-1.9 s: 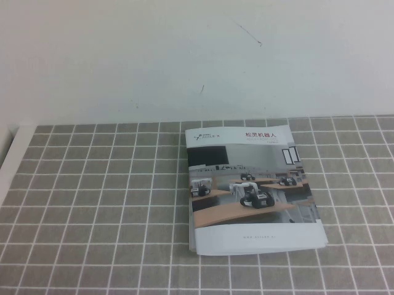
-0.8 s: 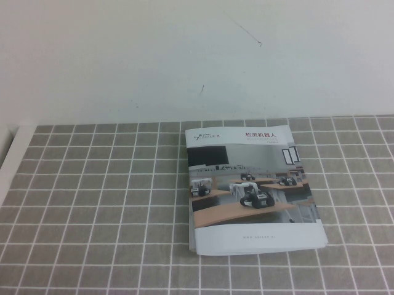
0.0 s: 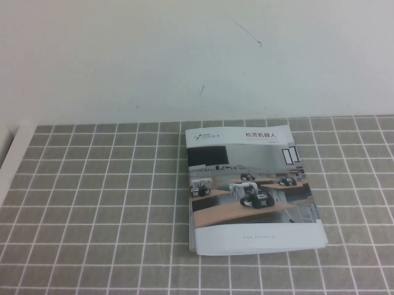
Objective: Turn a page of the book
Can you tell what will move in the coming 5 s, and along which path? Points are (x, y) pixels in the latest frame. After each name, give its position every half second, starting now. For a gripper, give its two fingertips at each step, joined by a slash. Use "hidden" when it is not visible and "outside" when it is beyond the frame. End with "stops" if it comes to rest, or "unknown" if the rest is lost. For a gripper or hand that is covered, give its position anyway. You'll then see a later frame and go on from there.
robot's left gripper: outside outside outside outside outside outside outside (107, 151)/(107, 151) (175, 176)/(175, 176) (202, 182)/(202, 182) (205, 193)/(205, 193)
robot's right gripper: outside outside outside outside outside outside outside outside (368, 194)/(368, 194) (321, 192)/(338, 189) (305, 200)/(321, 198)

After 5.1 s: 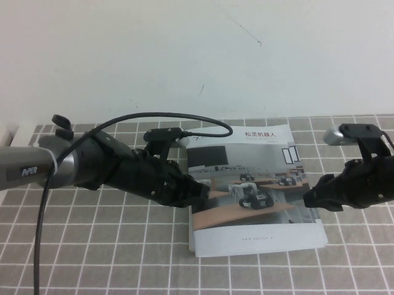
white robot brochure: (250, 192) (249, 194) (249, 194) (249, 194) (249, 194) (229, 190) (224, 189) (223, 187) (222, 186) stops
robot's right gripper: (305, 201)/(321, 199) (302, 193)/(318, 191) (291, 200)/(306, 199) (289, 202)/(303, 201) (289, 202)/(304, 201) (269, 185)/(280, 185) (260, 181)/(270, 179) (266, 183)/(278, 182) (258, 181)/(267, 179) (254, 195)/(261, 194) (238, 178)/(242, 175)

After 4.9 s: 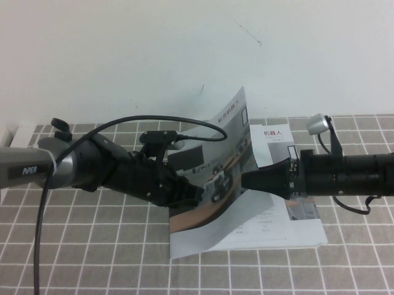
white robot brochure: (220, 184) (220, 183) (219, 186) (213, 185) (205, 179) (206, 176) stops
robot's left gripper: (200, 200)/(200, 200) (200, 200)/(200, 200) (219, 181)/(219, 181) (202, 167)/(202, 167) (163, 114)/(163, 114) (212, 202)/(212, 202) (236, 236)/(236, 236) (221, 190)/(221, 190) (198, 226)/(198, 226) (100, 104)/(100, 104) (157, 191)/(157, 191)
robot's right gripper: (242, 181)/(246, 177) (226, 185)/(229, 181) (224, 186)/(226, 183) (225, 182)/(225, 182) (219, 149)/(219, 149) stops

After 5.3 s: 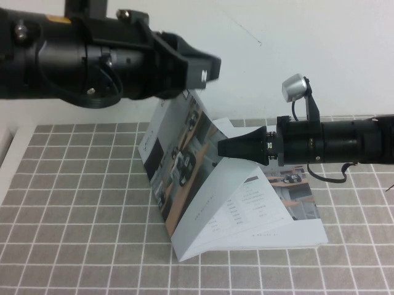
white robot brochure: (206, 176) (206, 176) (206, 176) (206, 176) (206, 176) (206, 170) (208, 165) (207, 169) stops
robot's left gripper: (207, 61)/(207, 61) (136, 91)/(136, 91) (175, 166)/(175, 166) (228, 235)/(228, 235) (227, 220)/(227, 220) (244, 225)/(244, 225) (220, 217)/(220, 217) (219, 218)/(219, 218) (216, 219)/(216, 219) (220, 217)/(220, 217) (222, 215)/(222, 215)
robot's right gripper: (219, 148)/(219, 148) (219, 148)/(219, 148) (219, 148)/(219, 148) (219, 148)/(219, 148) (219, 148)/(219, 148) (217, 138)/(217, 138) (217, 136)/(217, 136) (226, 118)/(229, 120) (273, 148)/(273, 148) (281, 181)/(281, 181) (255, 195)/(255, 195)

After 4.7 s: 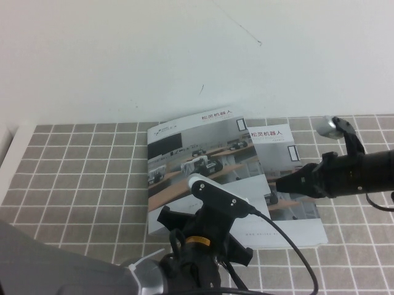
white robot brochure: (206, 171) (205, 170) (185, 164) (167, 161) (150, 161) (140, 163) (134, 167) (127, 171) (128, 171) (126, 169) (139, 178)
white robot brochure: (249, 190) (249, 190) (249, 190) (249, 190) (249, 190) (251, 190) (254, 190) (257, 190) (250, 190) stops
robot's left gripper: (222, 215)/(222, 215) (222, 215)/(222, 215) (181, 180)/(181, 180) (119, 178)/(119, 178) (118, 180)/(118, 180) (89, 171)/(89, 171) (58, 180)/(58, 180) (67, 189)/(67, 189) (73, 189)/(73, 189) (75, 188)/(75, 188) (98, 201)/(98, 201)
robot's right gripper: (277, 186)/(277, 186) (243, 206)/(243, 206) (245, 213)/(245, 213) (244, 213)/(244, 214) (202, 205)/(202, 205) (197, 209)/(197, 209) (200, 210)/(200, 210) (223, 175)/(237, 177) (226, 194)/(240, 200) (217, 182)/(229, 188) (211, 150)/(222, 151)

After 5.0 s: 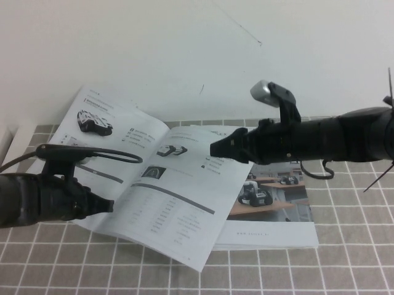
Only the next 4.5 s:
white robot brochure: (139, 178) (167, 181) stops
robot's left gripper: (98, 201)/(98, 201) (148, 211)/(148, 211) (125, 164)/(125, 164) (105, 107)/(105, 107) (177, 210)/(177, 210) (146, 255)/(146, 255) (152, 262)/(152, 262) (149, 244)/(149, 244) (110, 231)/(110, 231) (2, 276)/(2, 276)
robot's right gripper: (211, 150)/(222, 151) (211, 127)/(220, 127) (211, 131)/(218, 130) (309, 58)/(310, 58) outside outside outside outside stops

